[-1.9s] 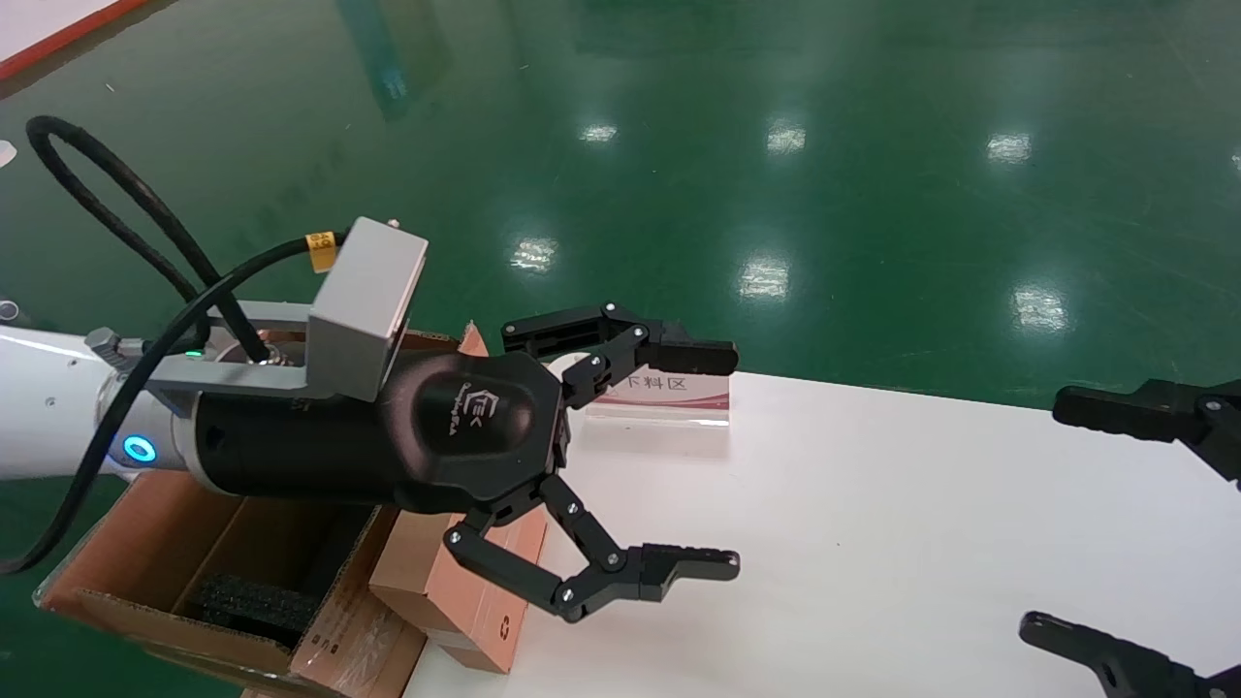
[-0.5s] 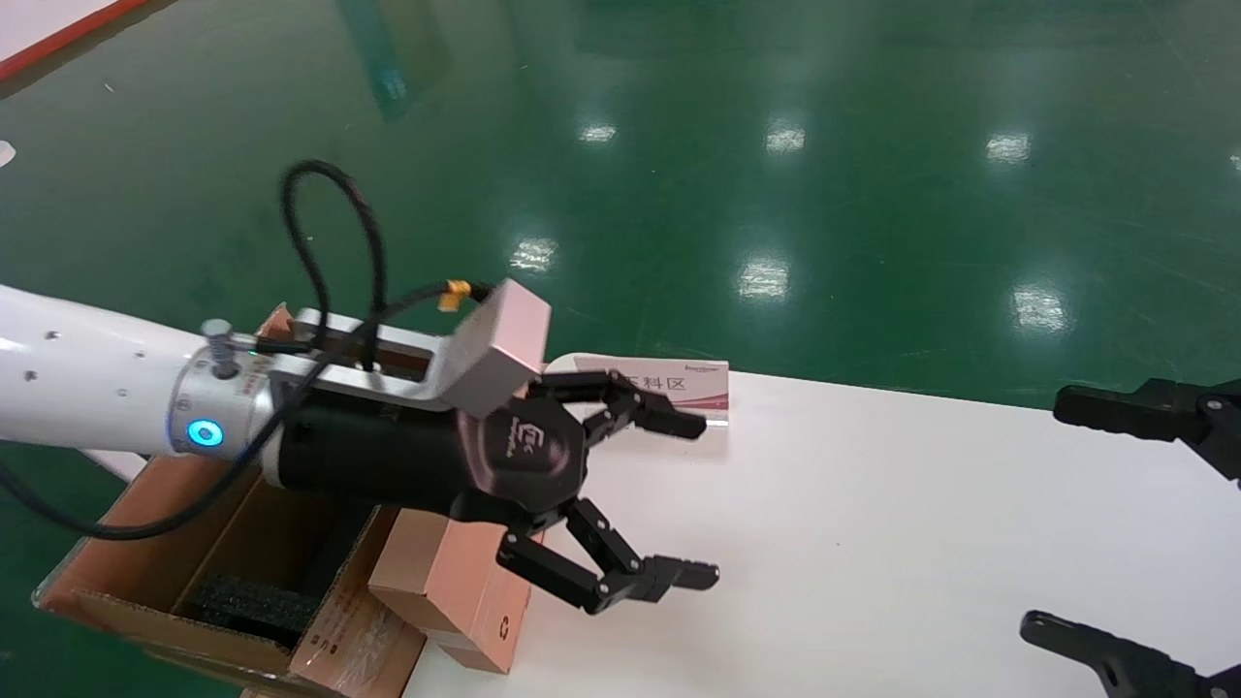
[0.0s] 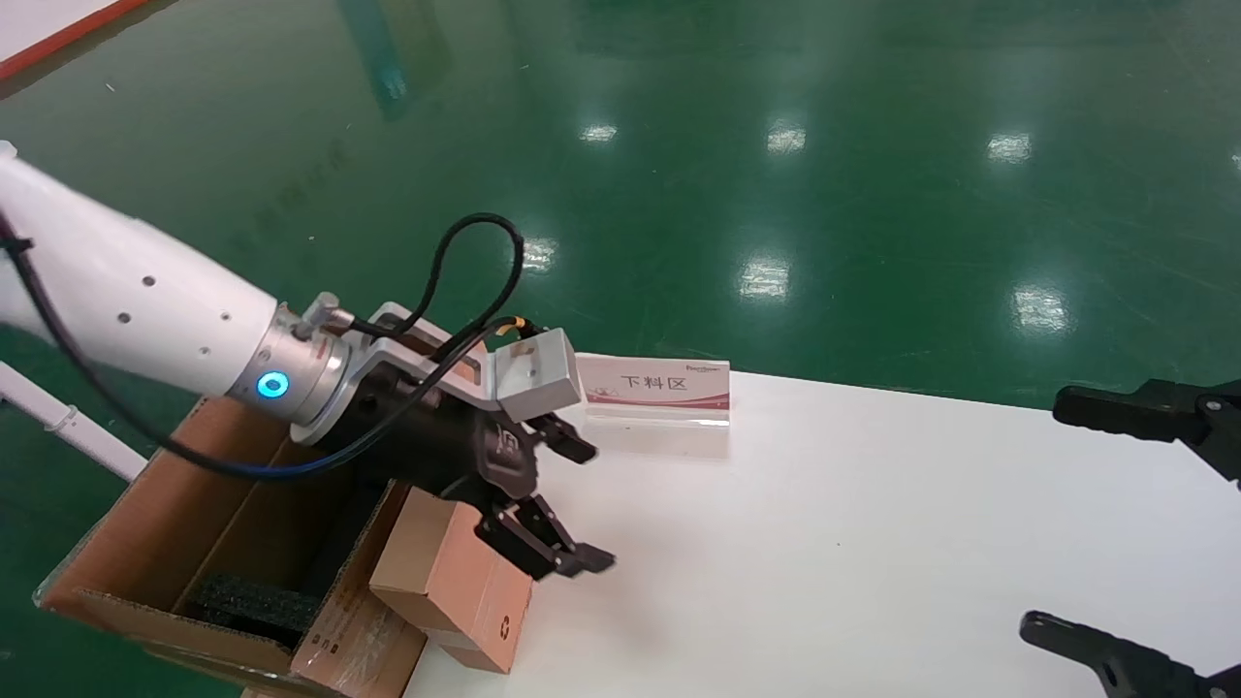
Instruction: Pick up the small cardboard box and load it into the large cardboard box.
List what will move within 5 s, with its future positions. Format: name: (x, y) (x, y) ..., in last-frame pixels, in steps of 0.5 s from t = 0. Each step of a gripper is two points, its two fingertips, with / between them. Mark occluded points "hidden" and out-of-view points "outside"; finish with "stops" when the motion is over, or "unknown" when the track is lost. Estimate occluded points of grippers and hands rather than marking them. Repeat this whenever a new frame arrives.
small cardboard box: (463, 543) (463, 543) (463, 543) (463, 543) (463, 543) (462, 543) (462, 543) (462, 543) (458, 545) (456, 553) (478, 400)
robot's left gripper: (595, 548)/(588, 461) (543, 481)/(522, 406) (485, 471)/(460, 399) (452, 513)/(425, 441) (448, 544)/(421, 472) (454, 563)/(426, 493) (459, 563)/(430, 494) (460, 562)/(431, 494) (458, 559)/(433, 500) (460, 541)/(446, 507) (479, 412)/(466, 390)
robot's right gripper: (1035, 636)/(1057, 402) (1035, 636)/(1057, 402) (1035, 636)/(1057, 402) (1035, 636)/(1057, 402) (1035, 636)/(1057, 402) (1035, 636)/(1057, 402) (1035, 636)/(1057, 401) (1035, 635)/(1056, 402) (1021, 612)/(1041, 412) (997, 558)/(1012, 443) (991, 512)/(995, 479)

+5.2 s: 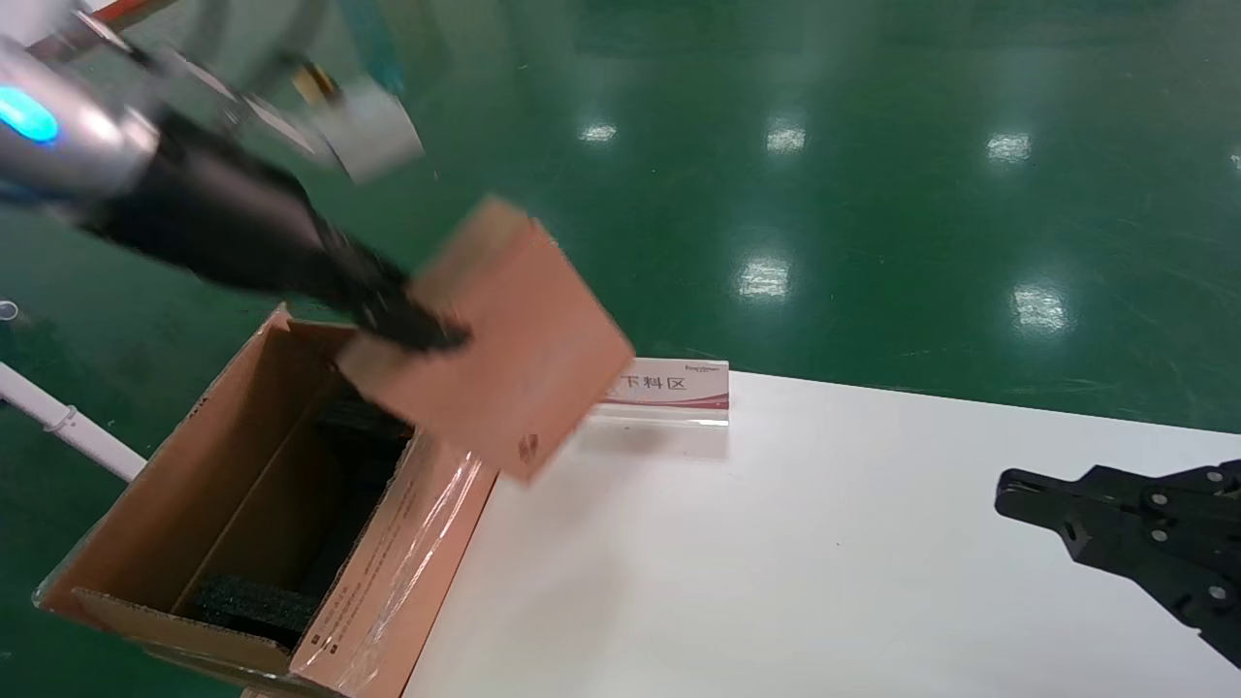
small cardboard box: (487, 339) (343, 275) (233, 320) (190, 412) (197, 456) (197, 457) (180, 445) (184, 447) (193, 455) (202, 458) (214, 455)
robot's left gripper: (447, 328)/(433, 307) (312, 260)/(295, 238) (217, 331)/(200, 311) (195, 403)/(176, 387) (209, 443)/(190, 428) (201, 436)/(181, 422) (192, 428)/(170, 414) (194, 430)/(172, 416) (204, 439)/(183, 426) (213, 437)/(194, 426) (223, 422)/(206, 412)
robot's right gripper: (991, 504)/(993, 486) (991, 500)/(992, 489) (991, 510)/(995, 480) (996, 551)/(1009, 448) (1019, 609)/(1039, 413) (1034, 634)/(1055, 402) stops

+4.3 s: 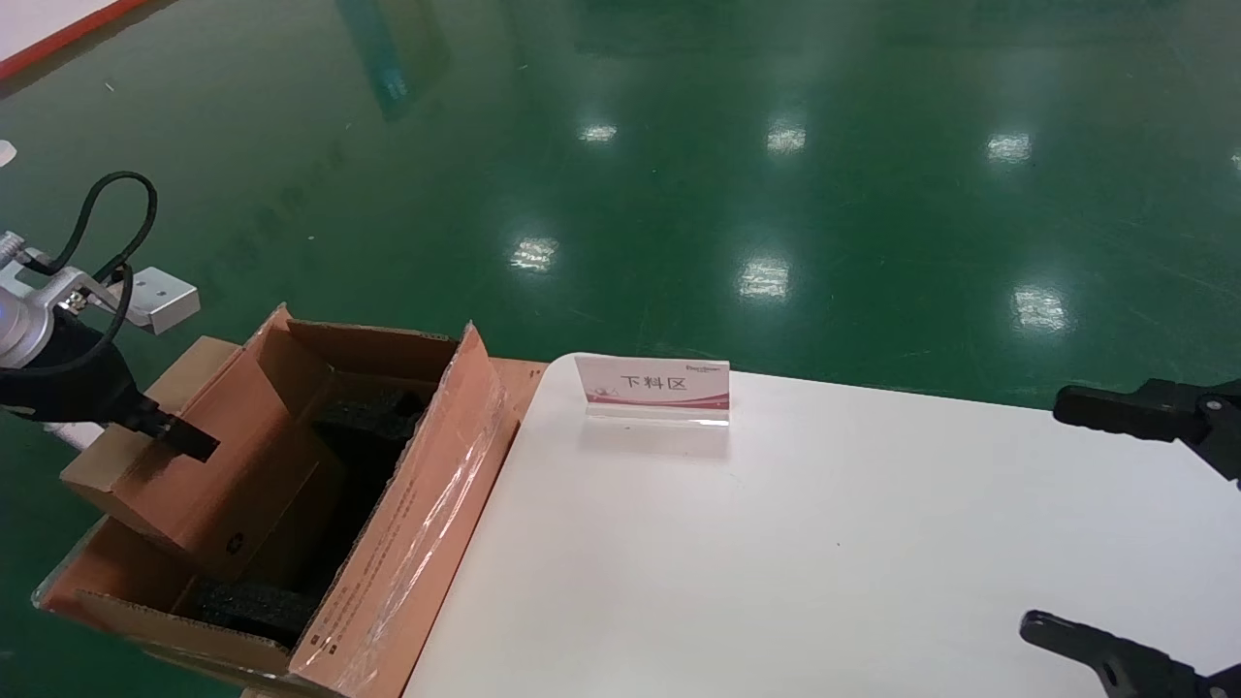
small cardboard box: (198, 459) (209, 456) (220, 453) (223, 459) (222, 463) (270, 503) (318, 543) stops
robot's left gripper: (209, 439)/(190, 427) (219, 429)/(201, 419) (228, 420)/(210, 410) (227, 437)/(210, 427) (224, 443)/(205, 431) (231, 446)/(196, 425) (305, 380)/(256, 342) (409, 327)/(360, 275) (475, 338)/(433, 279) (588, 404)/(562, 328) (689, 481)/(676, 378)

